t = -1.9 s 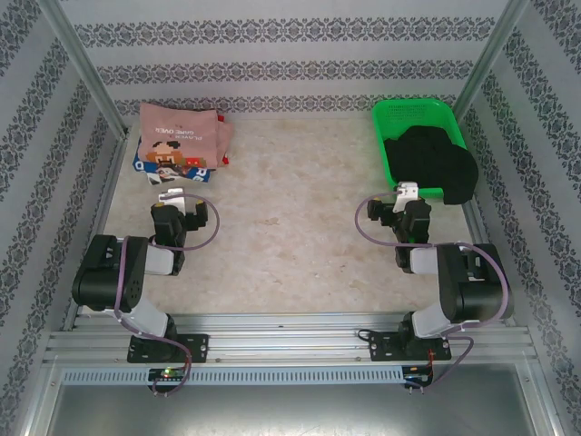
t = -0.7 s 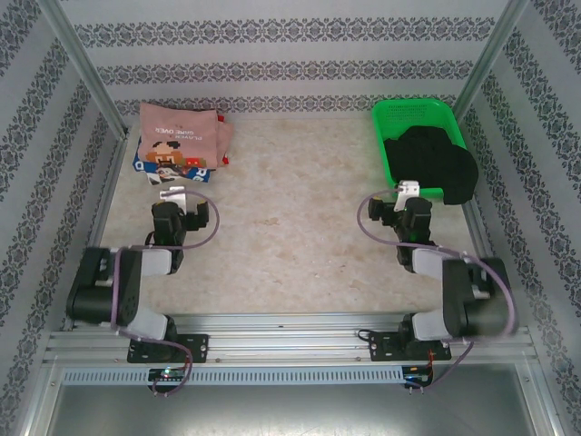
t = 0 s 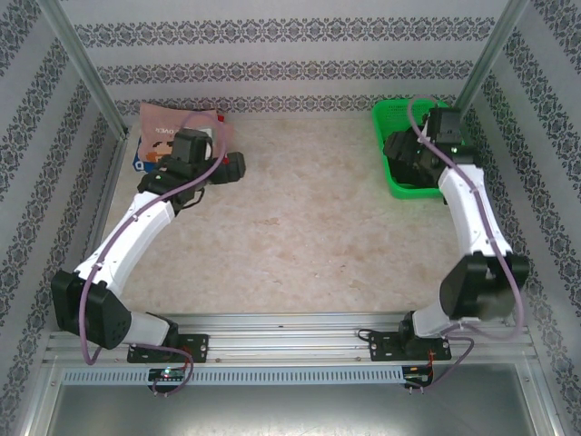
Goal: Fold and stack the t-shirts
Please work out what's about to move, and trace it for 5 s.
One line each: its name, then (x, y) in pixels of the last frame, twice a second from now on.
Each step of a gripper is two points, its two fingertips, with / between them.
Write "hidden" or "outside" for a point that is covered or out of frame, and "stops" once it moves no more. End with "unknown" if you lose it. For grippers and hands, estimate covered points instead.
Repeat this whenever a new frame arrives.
black t-shirt: (430, 163) (430, 162) (429, 158) (412, 140) (340, 116) (295, 145) (292, 209) stops
robot's left gripper: (204, 165)/(237, 162) (235, 152)/(267, 154) (214, 144)/(249, 146) (204, 146)/(241, 148) (175, 113)/(214, 109) (161, 112)/(203, 111) (233, 171)/(265, 181) (265, 201)/(292, 213) (262, 202)/(291, 211) (255, 190)/(286, 199) (255, 189)/(286, 198)
robot's right gripper: (393, 147)/(423, 160) (408, 155)/(430, 170) (414, 164)/(419, 167) (428, 103)/(429, 104) (362, 23)/(363, 23) (300, 162)/(301, 163) (309, 200)/(322, 212) (348, 226)/(362, 236) (347, 224)/(356, 231) (346, 219)/(355, 225) (345, 218)/(353, 223)

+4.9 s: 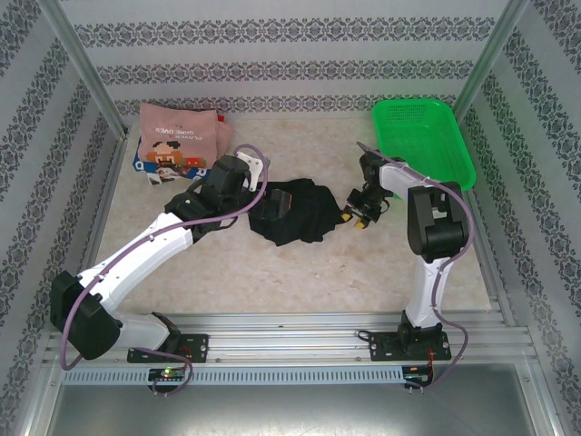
black t-shirt: (295, 211) (294, 212) (300, 204) (306, 196) (310, 215) (317, 219) (320, 219) (323, 219) (324, 220) (324, 220) (321, 210)
robot's left gripper: (255, 189)/(286, 198) (255, 188)/(286, 198) (255, 189)/(286, 199) (268, 167)/(298, 176) (268, 171)/(298, 179) (267, 189)/(297, 197) (272, 214)/(300, 222) (265, 230)/(295, 233) (275, 234)/(296, 231) (280, 241)/(300, 237) (292, 219)/(292, 219)
robot's right gripper: (346, 219)/(354, 225) (342, 208)/(346, 210) (344, 182)/(345, 183) (348, 136)/(349, 136) (380, 188)/(380, 189) (409, 232)/(409, 232) (420, 225)/(420, 225) (427, 218)/(428, 218) (428, 220)/(428, 220) (426, 220)/(427, 220) (421, 213)/(422, 214)

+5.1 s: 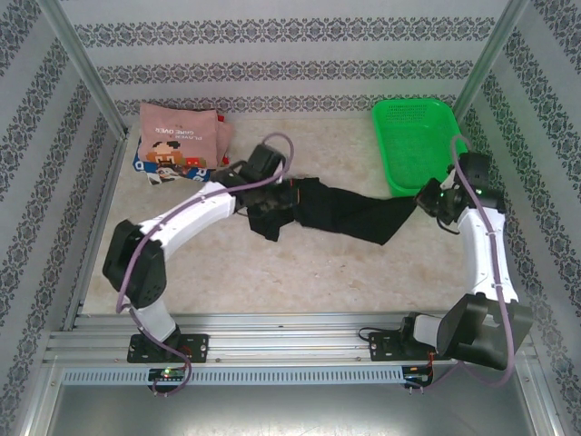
black t-shirt: (320, 208) (302, 173) (306, 136) (313, 152) (318, 203) (318, 194) (317, 193) (317, 193) (317, 191) (314, 198) (310, 206)
robot's left gripper: (295, 199)/(295, 199) (266, 126)/(266, 126) (266, 69)/(266, 69) (258, 131)/(258, 131) (289, 217)/(290, 217) (305, 178)/(306, 178) (256, 160)/(278, 163) (271, 226)/(292, 230) (277, 210)/(291, 215) (276, 214)/(277, 214) (264, 247)/(264, 247)
robot's right gripper: (420, 201)/(420, 201) (426, 131)/(426, 131) (453, 83)/(453, 83) (444, 135)/(444, 135) (438, 194)/(439, 195) (436, 200)/(436, 201) (430, 200)/(431, 201) (428, 203)/(429, 204) (426, 205)/(426, 206) stops

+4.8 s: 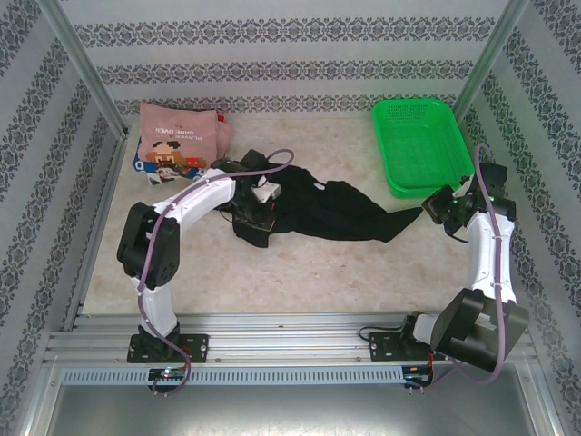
black t-shirt: (311, 205) (308, 207) (304, 208) (302, 208) (302, 208) (302, 208) (302, 208) (304, 207) (287, 181) (301, 153) (305, 143)
robot's left gripper: (268, 229)/(269, 229) (258, 239)/(268, 243) (242, 236)/(265, 239) (235, 267)/(250, 256) (247, 255)/(259, 246) (250, 253)/(259, 248) (252, 250)/(254, 249) (236, 235)/(236, 235) (184, 146)/(184, 146) (134, 61)/(134, 61) (123, 54)/(123, 54)
robot's right gripper: (425, 207)/(425, 207) (421, 206)/(422, 206) (417, 205)/(418, 205) (413, 204)/(413, 204) (412, 204)/(412, 204) (411, 204)/(412, 205) (412, 204)/(412, 204) (412, 200)/(412, 201) (422, 136)/(422, 137) (477, 39)/(477, 39) (495, 20)/(495, 20)

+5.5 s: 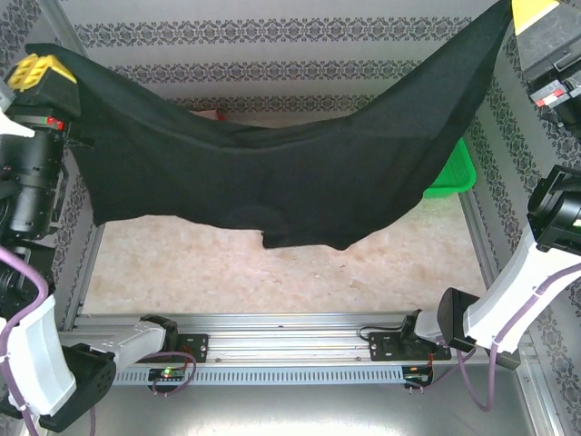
black t-shirt: (281, 159) (283, 185) (285, 211) (283, 221) (277, 221) (274, 222) (272, 226) (271, 226) (271, 228) (271, 231) (271, 233)
robot's left gripper: (56, 51)/(56, 51) (49, 47)/(49, 48) (158, 98)/(158, 98) (169, 128)/(169, 128) (164, 141)/(164, 141) (164, 137)/(164, 137) (168, 132)/(168, 132) (165, 128)/(165, 128) (163, 129)/(163, 129) (164, 155)/(165, 155) (158, 166)/(159, 166)
robot's right gripper: outside outside (434, 44)/(434, 44) (360, 101)/(360, 101) (346, 114)/(346, 114) (354, 129)/(354, 129) (372, 148)/(372, 148) (375, 177)/(376, 178) (365, 197)/(365, 197) (358, 215)/(358, 216) (353, 227)/(353, 227)

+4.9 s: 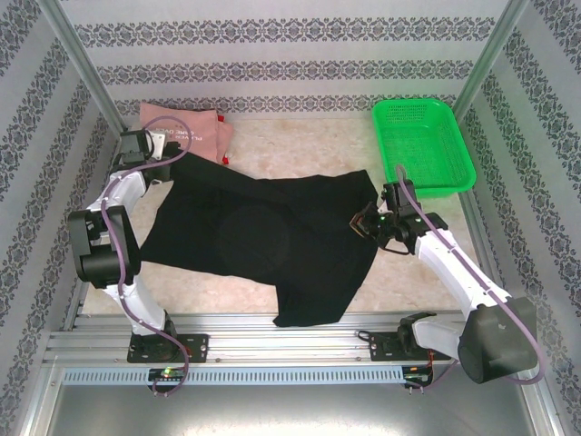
black t-shirt: (271, 233) (271, 234) (271, 234) (271, 234) (271, 234) (271, 234) (272, 234) (280, 234) (293, 245) stops
robot's left gripper: (160, 163)/(160, 164) (161, 177)/(161, 177) (163, 179)/(163, 179) (158, 184)/(171, 184) (141, 180)/(169, 173) (152, 236)/(174, 221) (158, 245)/(166, 239) (169, 248)/(169, 248) (182, 273)/(183, 272) (169, 222)/(184, 207) (178, 227)/(193, 216)
robot's right gripper: (353, 225)/(353, 225) (351, 229)/(352, 229) (349, 230)/(350, 231) (343, 223)/(351, 231) (357, 216)/(373, 231) (353, 253)/(370, 263) (358, 259)/(367, 263) (381, 249)/(382, 250) (400, 249)/(401, 250) (389, 228)/(406, 240) (364, 228)/(380, 238)

